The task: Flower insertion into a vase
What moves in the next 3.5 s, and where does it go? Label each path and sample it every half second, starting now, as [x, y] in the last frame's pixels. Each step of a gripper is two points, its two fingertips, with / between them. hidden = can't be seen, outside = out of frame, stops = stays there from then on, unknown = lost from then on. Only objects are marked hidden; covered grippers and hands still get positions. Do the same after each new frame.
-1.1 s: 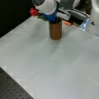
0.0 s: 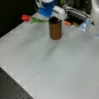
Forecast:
gripper: [48, 15]/[58, 20] [52, 13]/[61, 18] [52, 13]/[61, 19] [51, 14]/[61, 19] [53, 16]/[63, 21] [57, 18]/[67, 24] [62, 21]/[72, 27] [64, 24]/[75, 30]

